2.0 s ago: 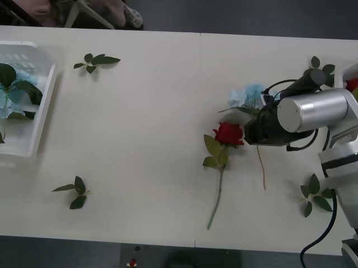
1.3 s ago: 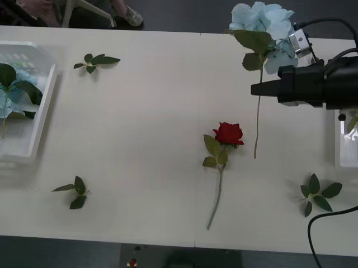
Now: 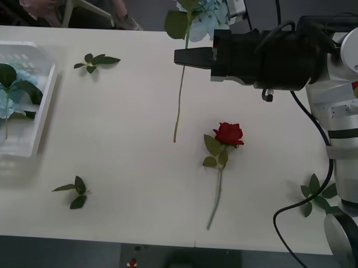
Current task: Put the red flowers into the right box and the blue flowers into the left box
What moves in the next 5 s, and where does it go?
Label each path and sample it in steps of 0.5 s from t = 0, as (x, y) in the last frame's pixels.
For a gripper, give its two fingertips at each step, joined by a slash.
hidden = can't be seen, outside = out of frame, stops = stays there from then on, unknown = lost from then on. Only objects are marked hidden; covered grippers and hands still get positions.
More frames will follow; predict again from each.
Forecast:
blue hydrangea flower: (194, 31) (195, 30) (195, 30) (195, 30) (195, 30) (145, 21) (83, 16) hidden hidden (2, 58) (2, 58)
robot's left gripper: outside (59, 105)/(32, 102) (139, 96)/(117, 89) (196, 115)/(171, 99) (196, 108)/(190, 104) (183, 98)/(183, 98) (88, 76)/(87, 76) outside outside outside outside
robot's right gripper: (174, 54)/(174, 54) (175, 53)/(175, 53) (175, 53)/(175, 53) (175, 53)/(175, 53) (175, 53)/(175, 53) (172, 48)/(178, 57) (171, 47)/(179, 58) (197, 86)/(210, 94) (226, 118)/(253, 129) (232, 148)/(263, 153) (227, 154)/(255, 158)

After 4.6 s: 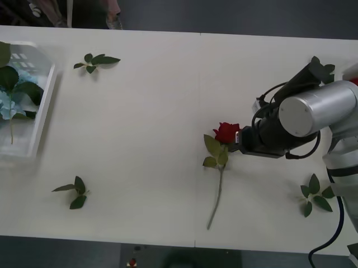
red rose: (223, 157) (222, 158) (223, 152) (225, 151) (227, 150) (227, 150) (228, 151) (230, 151) (236, 148) (255, 124) hidden
robot's left gripper: outside outside (66, 110)/(38, 102) (108, 133)/(81, 113) (121, 163)/(98, 136) (123, 166)/(101, 137) stops
robot's right gripper: (231, 149)/(261, 153) (226, 155)/(254, 159) (228, 151)/(239, 153) (239, 148)/(239, 148) (231, 139)/(247, 142) (223, 145)/(247, 149) (227, 148)/(252, 150) (235, 149)/(236, 149) (237, 150)/(237, 150) (274, 118)/(274, 118) outside

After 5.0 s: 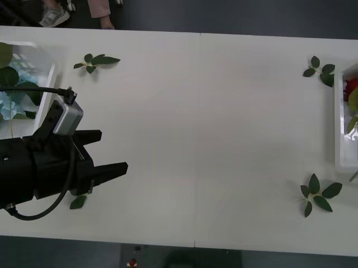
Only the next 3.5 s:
robot's right gripper: outside outside outside outside (322, 77)/(344, 66) (289, 98)/(302, 68) (276, 133)/(276, 97) unknown

